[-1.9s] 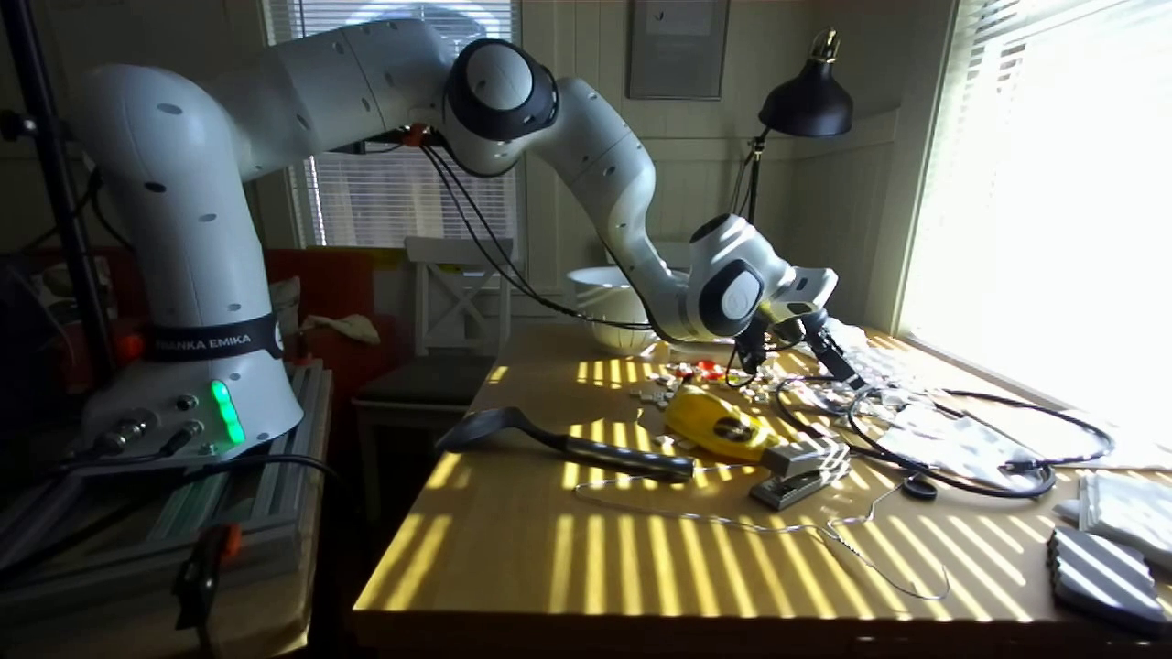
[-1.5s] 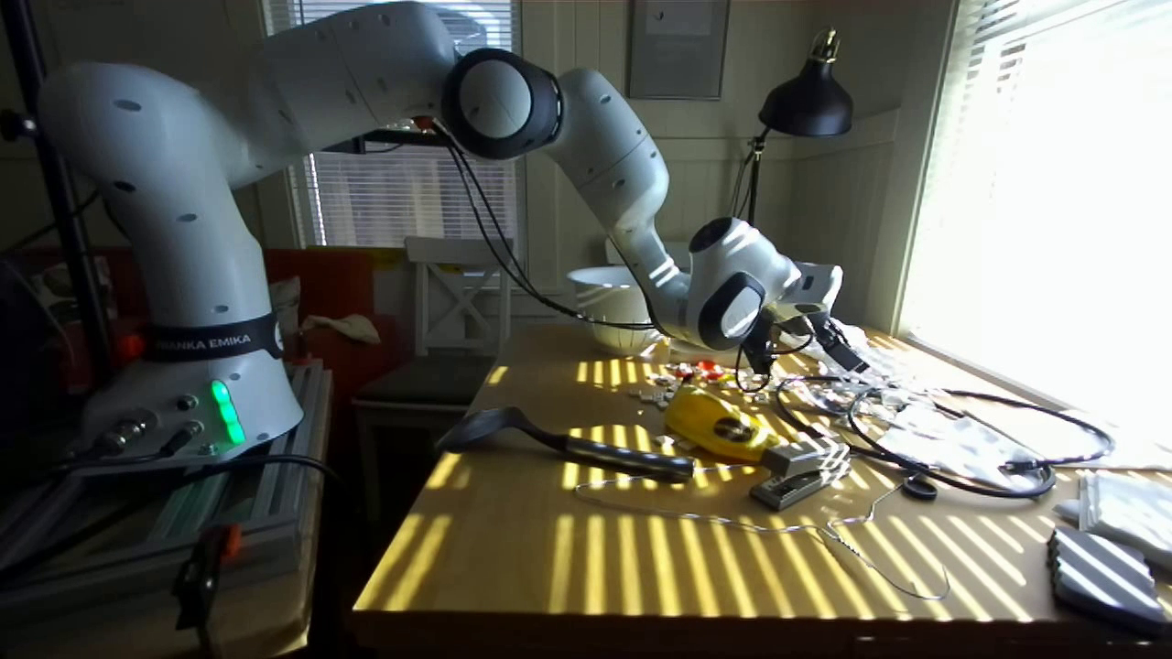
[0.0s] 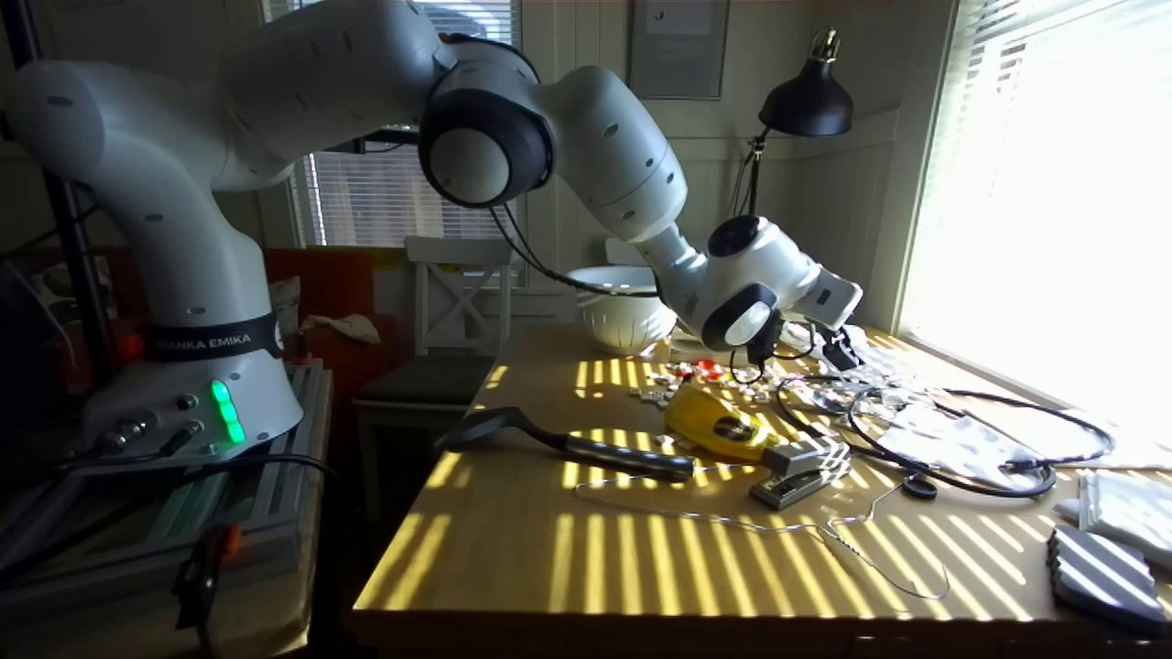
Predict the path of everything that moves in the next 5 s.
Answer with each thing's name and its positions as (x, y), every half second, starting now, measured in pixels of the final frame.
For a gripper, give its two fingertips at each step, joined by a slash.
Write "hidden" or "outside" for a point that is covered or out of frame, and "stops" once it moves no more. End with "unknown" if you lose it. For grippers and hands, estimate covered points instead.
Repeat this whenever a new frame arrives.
white floral napkin holder: (868, 355) (868, 355) (868, 355) (868, 355) (870, 352) (876, 348) (899, 358) (970, 370) (941, 358) (917, 343) (916, 336)
coiled black cable: (945, 434) (945, 434) (945, 434) (945, 434) (945, 434) (945, 434) (950, 438) (979, 467) stops
white paper napkin: (952, 441) (952, 441) (952, 441) (952, 441) (952, 441) (952, 441) (954, 444) (961, 461) stops
gripper: (857, 362)/(845, 319) (878, 384)/(876, 338) (863, 382)/(863, 338) (865, 371)/(861, 331) (864, 356)/(861, 340) (868, 317)/(868, 316) (894, 328)/(893, 327) (964, 310)/(963, 309) (902, 297)/(901, 297) (897, 282)/(896, 282) (894, 283)/(894, 283)

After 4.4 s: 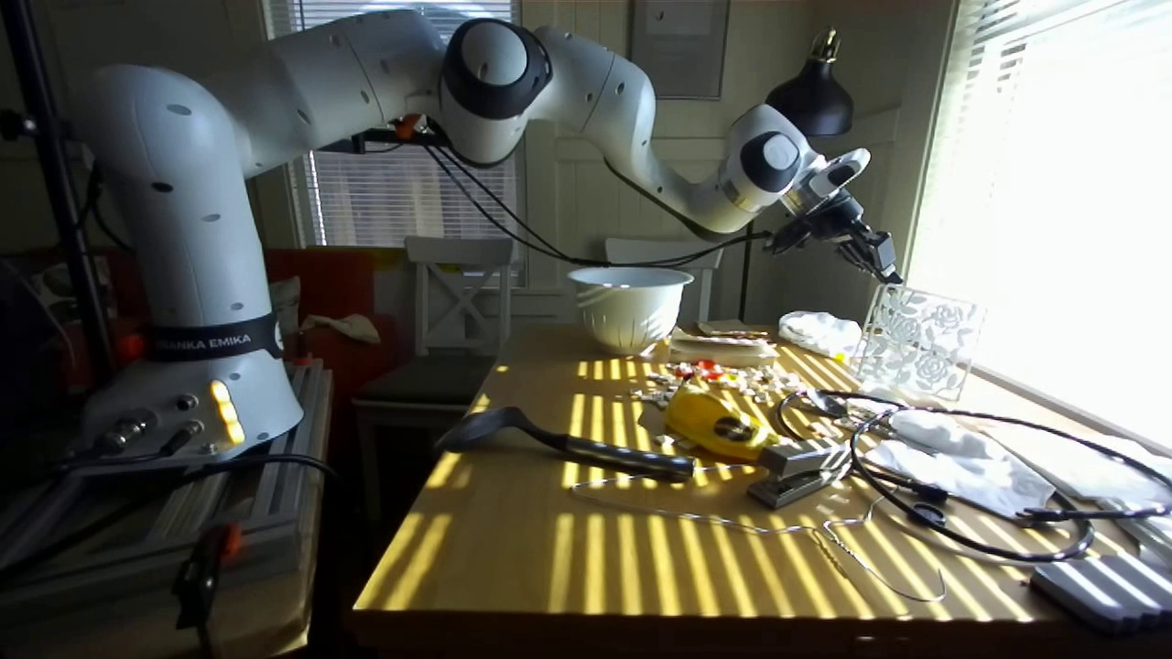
white floral napkin holder: (917, 344) (916, 337) (915, 330) (911, 328) (901, 335) (877, 332) stops
gripper: (896, 283)/(895, 283) (896, 285)/(895, 285) (892, 271)/(891, 271) (889, 271)/(888, 271) (876, 278)/(875, 278) (855, 277)/(854, 277) (851, 280)/(850, 280) (850, 285)/(845, 285) (854, 283)/(839, 283) (859, 269)/(842, 271) (905, 221)/(893, 220)

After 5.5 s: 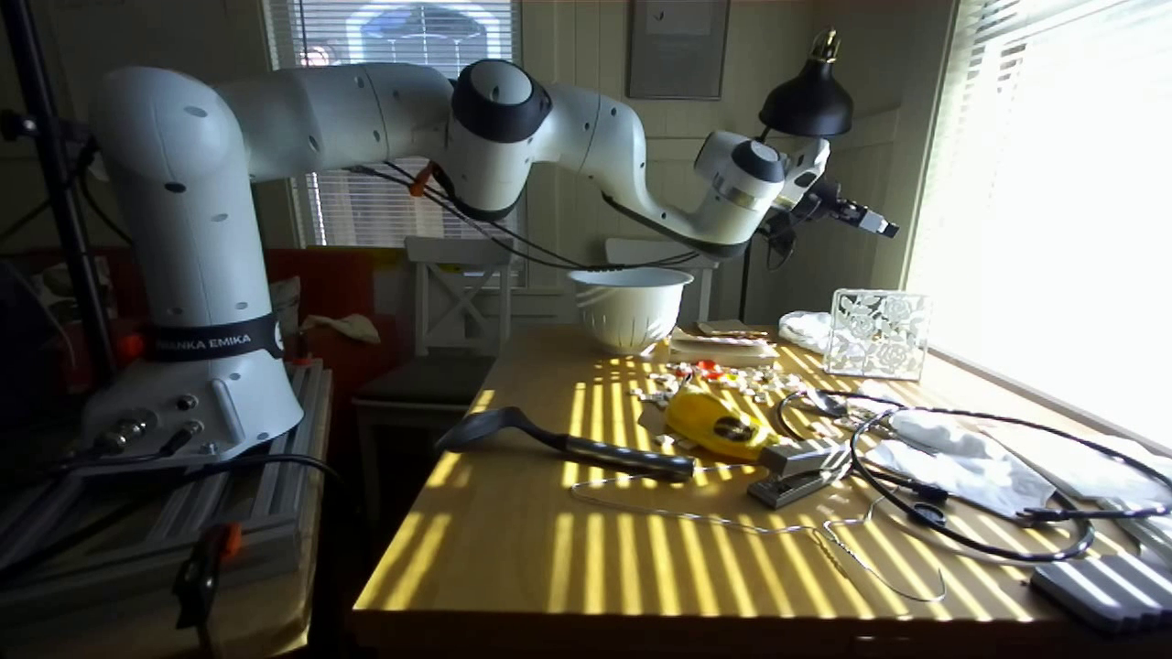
gripper: (893, 229)/(889, 228) (887, 208)/(887, 208) (866, 223)/(866, 223) (885, 222)/(885, 222) (863, 233)/(863, 233) (864, 242)/(864, 241) (857, 258)/(857, 258) (853, 273)/(853, 273) (851, 279)/(851, 279) stops

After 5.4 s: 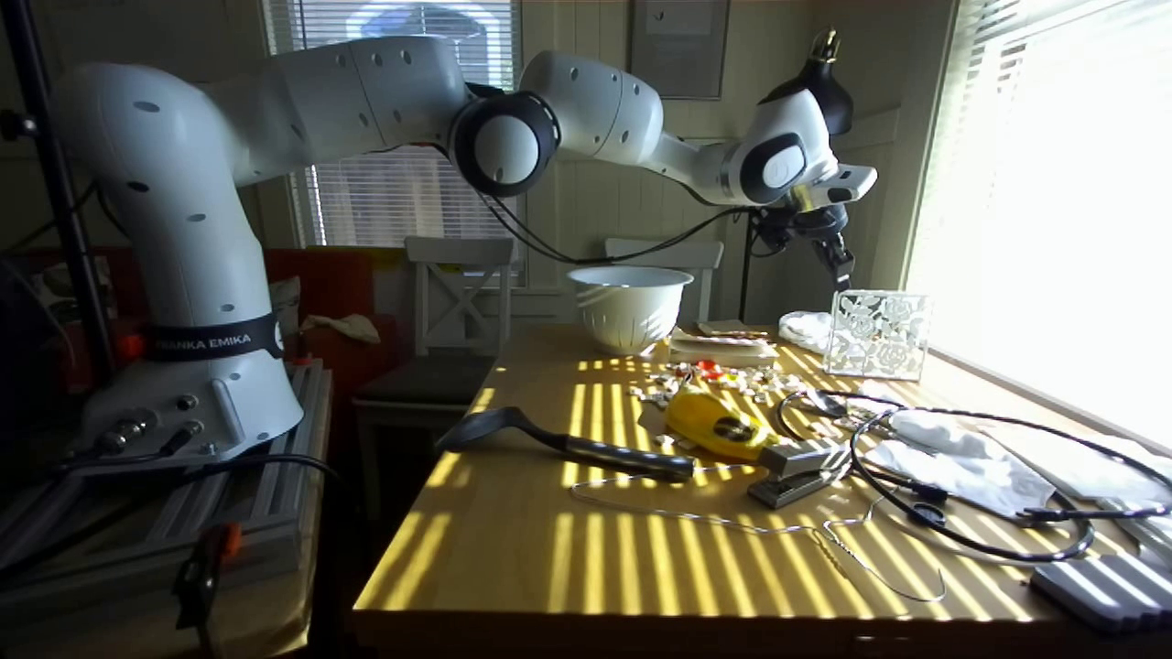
gripper: (844, 288)/(844, 288) (843, 291)/(843, 291) (845, 301)/(844, 301) (853, 299)/(853, 299) (836, 293)/(836, 293) (839, 291)/(838, 290) (841, 288)/(841, 288) (851, 284)/(851, 284) (875, 283)/(875, 283) (869, 276)/(869, 276) (865, 280)/(865, 280)

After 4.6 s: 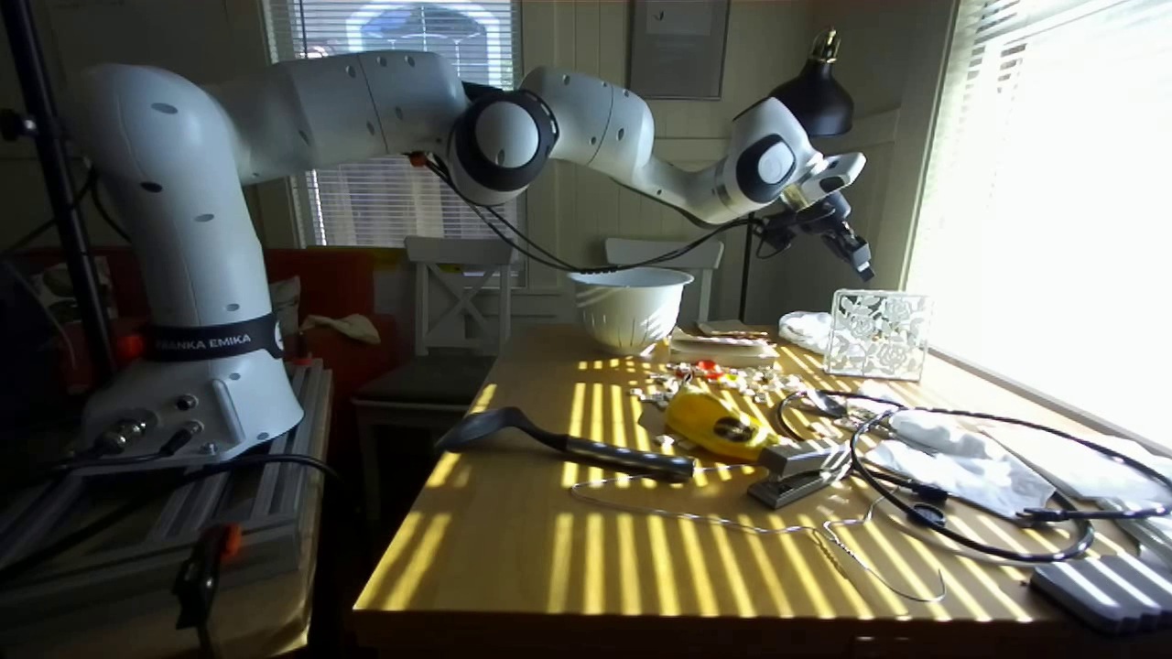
gripper: (868, 276)/(868, 276) (864, 279)/(864, 279) (862, 279)/(862, 279) (855, 281)/(855, 281) (851, 284)/(851, 284) (849, 280)/(849, 280) (852, 279)/(851, 279) (854, 283)/(853, 283) (857, 285)/(857, 285) (857, 286)/(857, 286) (852, 296)/(851, 295)

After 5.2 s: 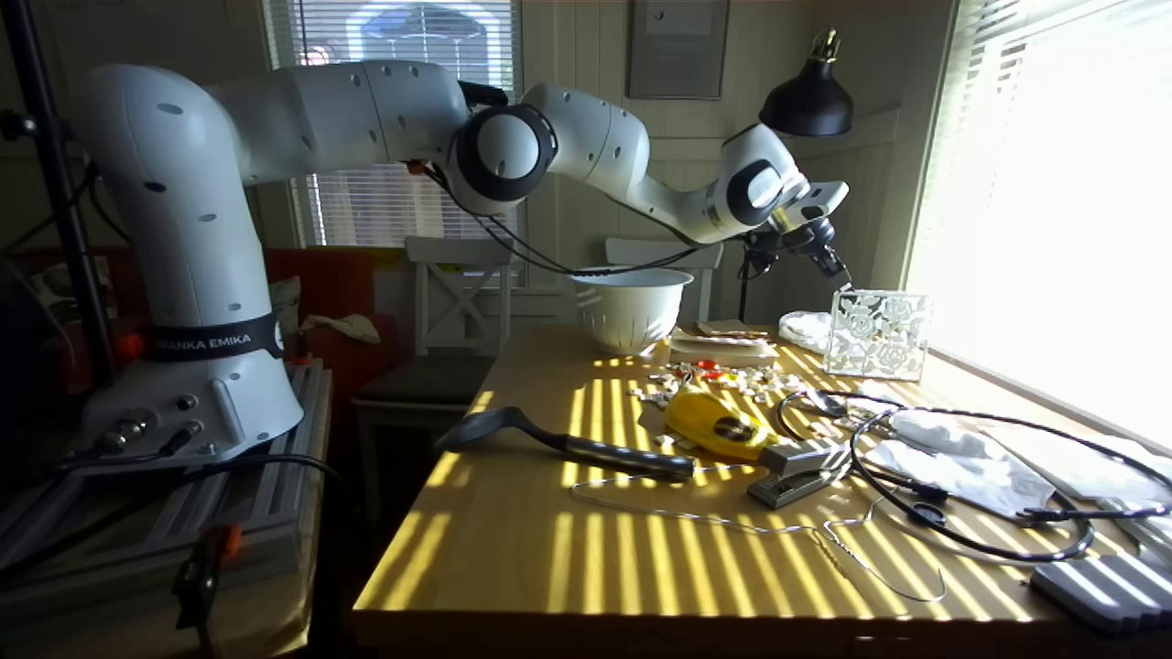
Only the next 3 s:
gripper: (851, 296)/(851, 295) (853, 299)/(846, 291) (853, 306)/(840, 291) (849, 298)/(843, 291) (846, 295)/(845, 295) (844, 286)/(844, 286) (838, 262)/(837, 262)

